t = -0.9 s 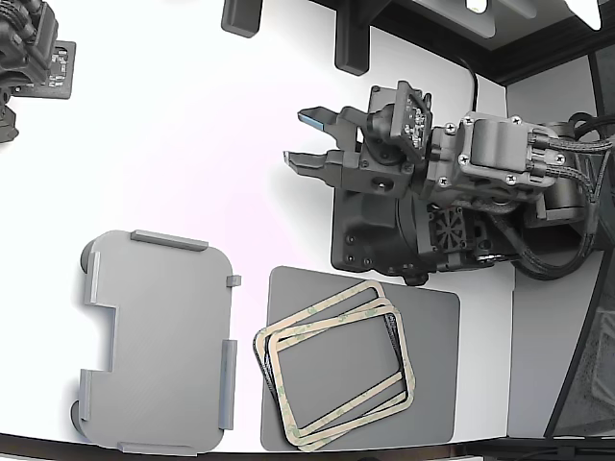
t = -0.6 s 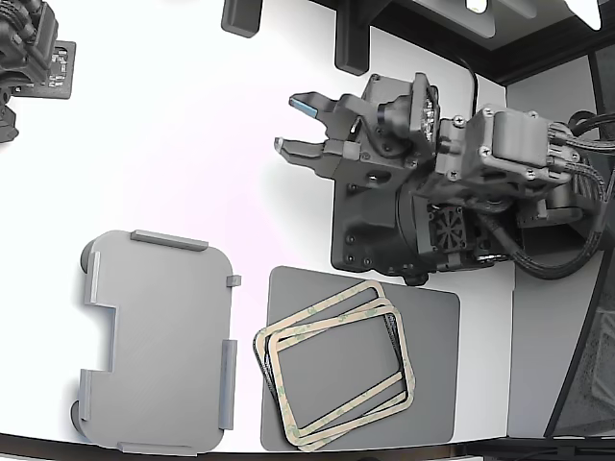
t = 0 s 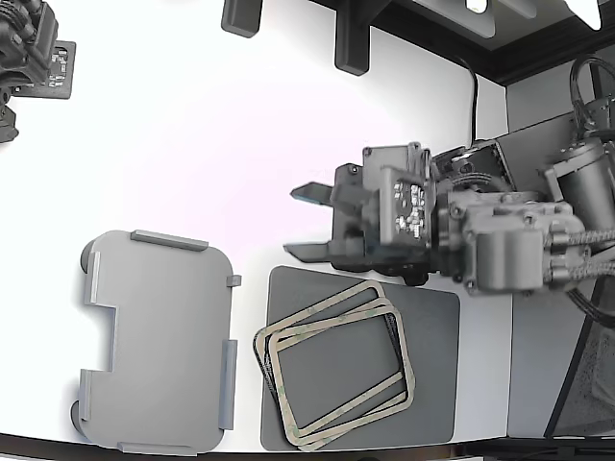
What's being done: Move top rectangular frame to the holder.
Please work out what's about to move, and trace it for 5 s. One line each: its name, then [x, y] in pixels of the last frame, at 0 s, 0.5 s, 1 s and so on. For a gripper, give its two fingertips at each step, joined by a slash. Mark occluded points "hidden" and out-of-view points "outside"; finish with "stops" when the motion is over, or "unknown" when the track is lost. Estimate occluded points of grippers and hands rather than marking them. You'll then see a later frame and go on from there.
beige rectangular frame: [342, 372] [342, 372] [342, 372] [342, 372] [342, 372] [342, 372] [340, 372] [352, 377] [290, 413] [230, 381] [170, 348]
right gripper: [290, 193]/[283, 248] [316, 286]/[325, 322] [315, 308]/[325, 344] [307, 309]/[318, 342] [306, 312]/[315, 339] [307, 319]/[312, 335] [308, 323]/[311, 331] [320, 321]/[322, 329] [294, 329]/[292, 338] [255, 310]/[252, 319] [216, 291]/[213, 301]

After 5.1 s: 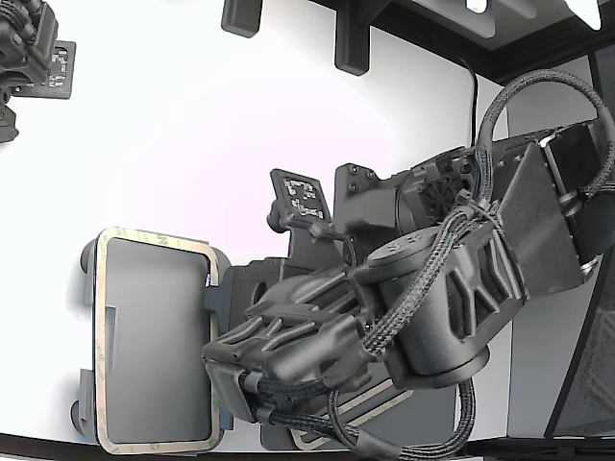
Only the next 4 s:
right gripper: [209, 287]/[205, 297] [210, 289]/[206, 298] [212, 290]/[208, 300] [214, 292]/[209, 302] [215, 293]/[210, 303] [216, 294]/[211, 304] [218, 294]/[210, 306] [217, 268]/[192, 281] [241, 136]/[222, 172]

